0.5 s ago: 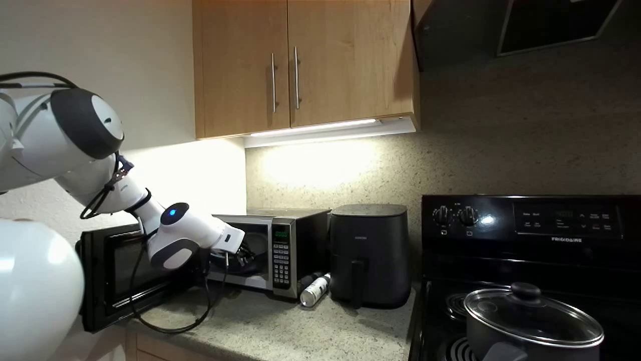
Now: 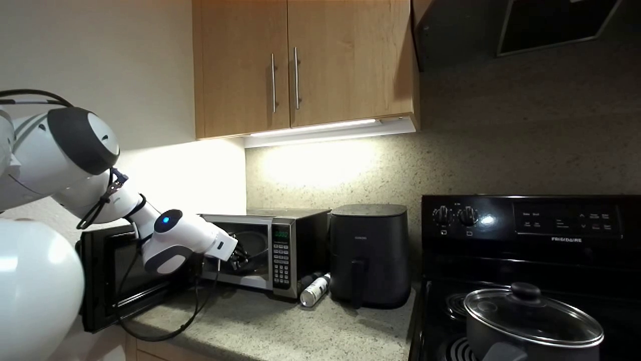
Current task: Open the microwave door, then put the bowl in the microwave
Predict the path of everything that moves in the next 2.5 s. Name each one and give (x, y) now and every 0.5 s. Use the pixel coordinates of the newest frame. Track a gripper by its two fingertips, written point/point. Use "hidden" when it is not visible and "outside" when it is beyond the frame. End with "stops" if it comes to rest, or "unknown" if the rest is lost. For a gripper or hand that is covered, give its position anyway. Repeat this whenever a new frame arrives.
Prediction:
gripper: (250, 261)/(249, 259) (249, 258)/(248, 256) (238, 240)/(233, 231) (229, 233)/(217, 218) (213, 215)/(196, 202) (216, 208)/(199, 195)

